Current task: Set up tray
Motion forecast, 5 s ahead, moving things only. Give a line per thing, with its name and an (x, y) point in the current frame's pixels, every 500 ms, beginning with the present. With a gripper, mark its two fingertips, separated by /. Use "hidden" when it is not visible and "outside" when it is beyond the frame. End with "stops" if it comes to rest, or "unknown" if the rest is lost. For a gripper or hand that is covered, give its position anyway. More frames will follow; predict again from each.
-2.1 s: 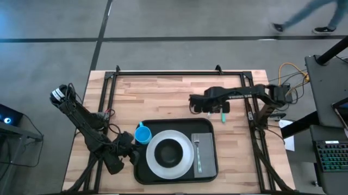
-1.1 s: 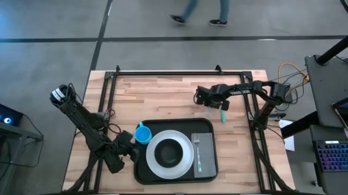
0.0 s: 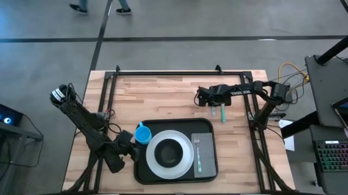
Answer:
knife with light teal handle: (213, 99) (207, 117) (204, 142) (203, 151) stops
spoon with green handle: (222, 108) (222, 108) (222, 108) (222, 108) (222, 108) (222, 108) (222, 108) (222, 108) (222, 108) (220, 110) (218, 114)
robot's right gripper: (212, 103)/(212, 103) (207, 121)/(207, 121) (206, 152)/(207, 152) (201, 155)/(202, 155) (203, 155)/(204, 155) (205, 149)/(211, 149) (217, 119)/(222, 119) (223, 110)/(227, 109) (220, 107)/(225, 107) (221, 108)/(223, 108) (219, 110)/(220, 109)

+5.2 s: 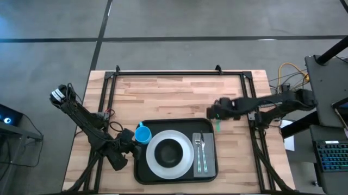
spoon with green handle: (217, 115) (214, 129) (212, 144) (210, 153) stops
robot's left gripper: (142, 143)/(144, 144) (142, 143)/(144, 144) (143, 144)/(144, 145) (142, 144)/(144, 145) (142, 143)/(144, 145) (143, 144)/(144, 145) (142, 145)/(144, 147) (147, 153)/(146, 156) (141, 151)/(139, 154) (136, 124)/(134, 126) (141, 118)/(139, 121)
robot's right gripper: (216, 115)/(217, 115) (214, 144)/(215, 144) (209, 153)/(210, 153) (207, 152)/(209, 153) (206, 153)/(209, 153) (203, 152)/(208, 152) (203, 135)/(207, 132) (186, 146)/(186, 142) (197, 137)/(195, 134) (220, 120)/(219, 117) (228, 114)/(227, 112)

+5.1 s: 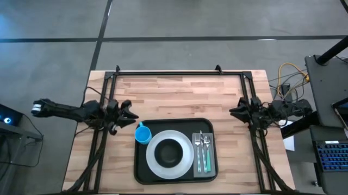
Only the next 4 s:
robot's left gripper: (141, 118)/(139, 121) (136, 120)/(135, 123) (137, 121)/(136, 124) (140, 124)/(139, 126) (143, 126)/(142, 128) stops
robot's right gripper: (229, 113)/(228, 111) (229, 113)/(229, 111) (228, 112)/(227, 109) (225, 120)/(224, 118) (224, 119)/(223, 117) (222, 120)/(221, 118) (220, 116)/(220, 114) stops

